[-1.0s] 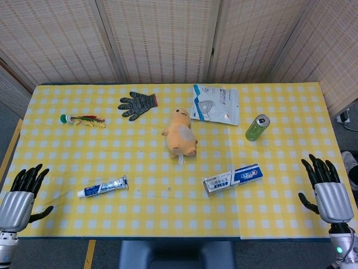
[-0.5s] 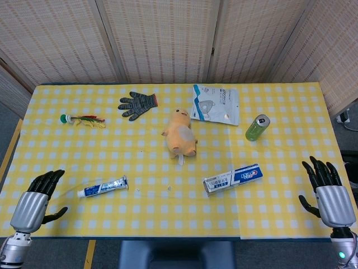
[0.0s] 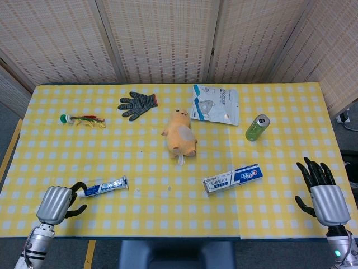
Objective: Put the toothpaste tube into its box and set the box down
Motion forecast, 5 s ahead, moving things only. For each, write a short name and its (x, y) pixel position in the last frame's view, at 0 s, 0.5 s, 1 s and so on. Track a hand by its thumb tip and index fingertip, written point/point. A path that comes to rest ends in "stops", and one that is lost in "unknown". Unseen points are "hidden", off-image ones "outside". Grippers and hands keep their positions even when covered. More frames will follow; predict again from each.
toothpaste tube: (104, 187) (104, 187) (104, 187) (105, 186) (113, 189) (120, 196) (114, 196) (110, 193) (105, 186) (117, 175) (136, 174)
toothpaste box: (233, 179) (233, 179) (233, 179) (233, 179) (233, 179) (233, 179) (232, 179) (229, 178) (219, 176) (195, 180) (176, 181)
left robot hand: (86, 206)/(86, 189) (102, 198)/(103, 181) (110, 195)/(111, 179) (114, 191)/(114, 179) (119, 193)/(118, 181) (117, 202)/(115, 190) (113, 202)/(110, 190) (109, 200)/(105, 187) (104, 192)/(100, 178) (117, 182)/(112, 167) (134, 180)/(130, 163)
right robot hand: (296, 197)/(297, 163) (297, 195)/(299, 161) (300, 194)/(302, 160) (301, 195)/(303, 161) (285, 196)/(281, 163) (262, 190)/(253, 161) (245, 187)/(237, 166) (238, 185)/(234, 169) (227, 183)/(225, 167) (203, 189)/(202, 171) (185, 190)/(182, 172)

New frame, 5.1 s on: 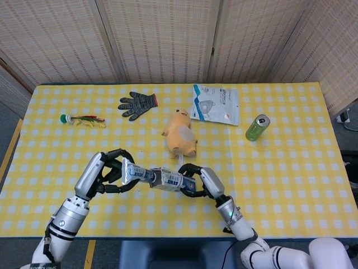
toothpaste tube: (140, 174) (154, 177) (148, 169) (142, 162) (140, 162) (151, 175) hidden hidden hidden hidden hidden
toothpaste box: (173, 180) (170, 179) (169, 178) (170, 176) (172, 175) (169, 177) (171, 178) (189, 180) (210, 184) (225, 188) (229, 188)
left robot hand: (138, 180)/(133, 163) (142, 184)/(140, 164) (145, 172)/(137, 151) (141, 168)/(134, 150) (138, 168)/(132, 152) (151, 182)/(143, 157) (144, 179)/(131, 128) (97, 179)/(89, 140) (54, 191)/(49, 160) (49, 204)/(45, 174) (49, 208)/(44, 178)
right robot hand: (181, 189)/(179, 172) (176, 188)/(173, 170) (177, 188)/(175, 170) (179, 186)/(176, 166) (180, 185)/(178, 164) (175, 187)/(173, 166) (180, 188)/(177, 167) (198, 189)/(195, 170) (219, 192)/(217, 175) (233, 195)/(229, 175) (237, 195)/(229, 166)

